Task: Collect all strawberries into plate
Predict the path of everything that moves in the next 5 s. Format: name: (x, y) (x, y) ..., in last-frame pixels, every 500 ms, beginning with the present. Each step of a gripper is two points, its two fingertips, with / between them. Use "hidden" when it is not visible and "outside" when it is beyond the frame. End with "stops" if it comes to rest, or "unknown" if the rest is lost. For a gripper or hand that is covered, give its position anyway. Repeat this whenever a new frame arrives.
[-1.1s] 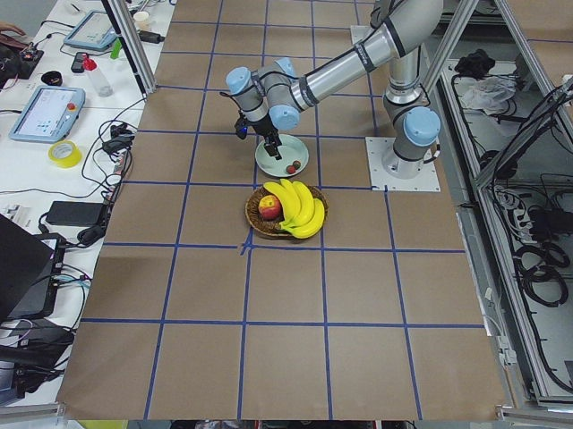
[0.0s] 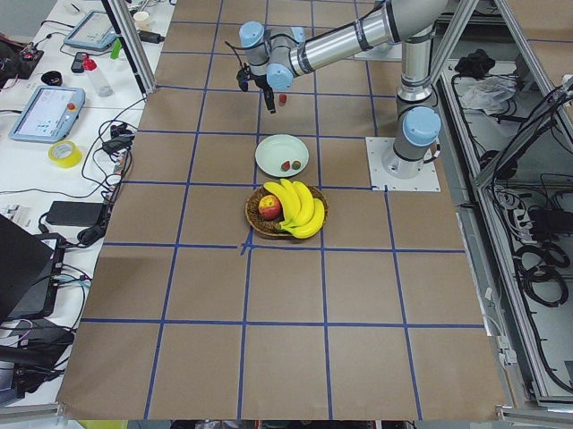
red strawberry: (282, 99) (282, 99) (282, 99) (282, 99) (282, 99) (282, 98) (274, 99) (270, 112) (268, 131) (266, 148) (269, 155)
robot's left gripper: (273, 113)/(271, 97) (274, 102)/(279, 87) (275, 101)/(282, 86) (276, 105)/(283, 90) (278, 105)/(283, 93) (280, 102)/(282, 96) (273, 101)/(275, 95) (261, 121)/(264, 115) (263, 145)/(265, 139) (264, 149)/(267, 138) (260, 144)/(264, 125)

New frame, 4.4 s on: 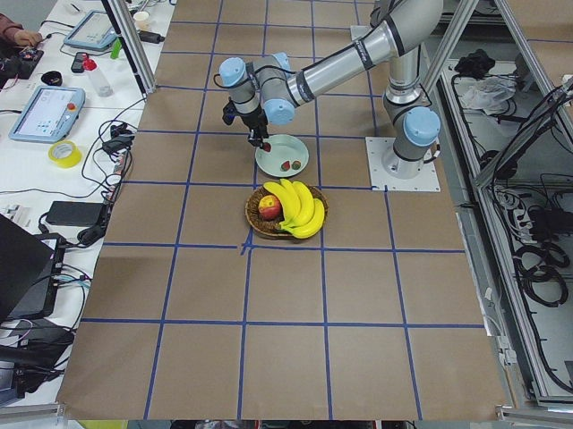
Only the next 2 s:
red strawberry: (266, 147) (269, 154) (271, 161) (273, 166) (273, 166)
robot's left gripper: (264, 148)/(266, 141) (262, 147)/(267, 129) (255, 118)/(257, 100) (264, 84)/(264, 66) (271, 69)/(270, 51)

